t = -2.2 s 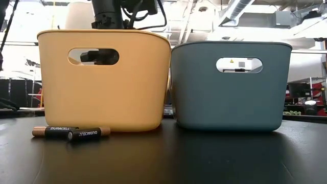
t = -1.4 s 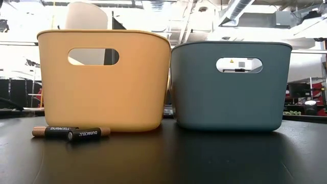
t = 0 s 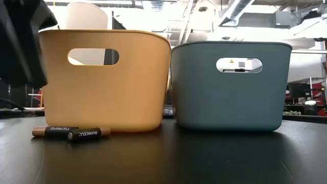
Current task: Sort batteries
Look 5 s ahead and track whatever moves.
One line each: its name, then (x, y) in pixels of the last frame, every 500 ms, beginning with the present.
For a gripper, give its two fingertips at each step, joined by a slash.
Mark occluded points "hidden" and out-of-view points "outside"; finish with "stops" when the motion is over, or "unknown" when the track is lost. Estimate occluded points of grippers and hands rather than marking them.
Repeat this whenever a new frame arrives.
black and copper Duracell battery: (56, 132) (56, 132) (56, 132) (49, 133) (48, 134) (28, 134) (1, 134) hidden hidden hidden hidden
yellow-orange plastic bin: (104, 81) (111, 82) (123, 84) (128, 84) stops
dark teal plastic bin: (231, 86) (231, 86) (239, 87) stops
left gripper: (16, 86)/(41, 86) (35, 100)/(54, 95) (37, 124)/(52, 117) (44, 140)/(58, 129) (46, 140)/(56, 132) (28, 139)/(35, 134) (0, 139)/(5, 133) outside outside (145, 52)/(149, 51) (137, 82)/(141, 81)

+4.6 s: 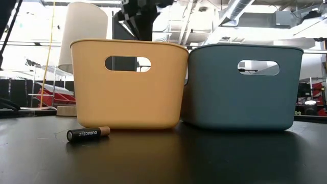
black and copper Duracell battery: (89, 134) (89, 134) (89, 134) (89, 134) (89, 134) (89, 134) (89, 134) (89, 134) (94, 134) (112, 134) (131, 134)
left gripper: (145, 52)/(149, 51) (136, 87)/(140, 86) (131, 106)/(136, 105) (128, 96)/(136, 94) (126, 79)/(135, 77) outside (72, 64)/(78, 60) (71, 107)/(80, 101) (66, 131)/(80, 125) (76, 124)/(91, 117) (84, 84)/(102, 71)

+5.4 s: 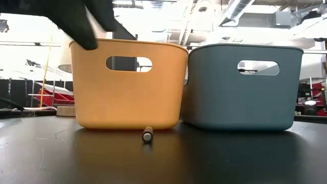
black and copper Duracell battery: (148, 134) (165, 134) (179, 134) (190, 134) (193, 135) (187, 135) (181, 135) (166, 136) (135, 138) (114, 141) (72, 122)
yellow-orange plastic bin: (129, 84) (129, 84) (131, 86) (134, 88) stops
left gripper: (91, 49)/(111, 31) (145, 95)/(167, 82) (173, 126)/(196, 116) (171, 132)/(196, 121) (167, 137)/(191, 126) (165, 137)/(188, 128) (162, 138)/(185, 130) (150, 139)/(173, 134) (138, 139)/(150, 140) (120, 141)/(134, 142) (80, 122)/(94, 126)

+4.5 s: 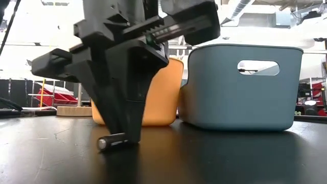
black and copper Duracell battery: (114, 141) (72, 122) (102, 69) (149, 7) (160, 42) hidden hidden hidden hidden hidden hidden
left gripper: (120, 141)/(134, 142) (80, 122)/(94, 126) (105, 70)/(116, 72) (148, 8)/(155, 8) (156, 47)/(162, 47) (137, 70)/(144, 69) outside outside outside (95, 21)/(97, 18) (95, 32)/(96, 30)

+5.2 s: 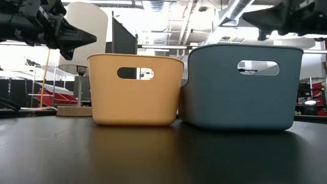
left gripper: (95, 40)/(97, 38) (86, 38)/(87, 36) (82, 33)/(83, 31) (84, 35)/(86, 33) (86, 40)/(87, 38) (86, 52)/(88, 50) (87, 65)/(88, 63) (87, 68)/(89, 66) stops
right gripper: (243, 15)/(242, 17) (259, 24)/(259, 27) (265, 35)/(264, 37) (265, 39)/(265, 41) (267, 39)/(266, 41) (263, 40)/(262, 42) (258, 42)/(257, 43) stops

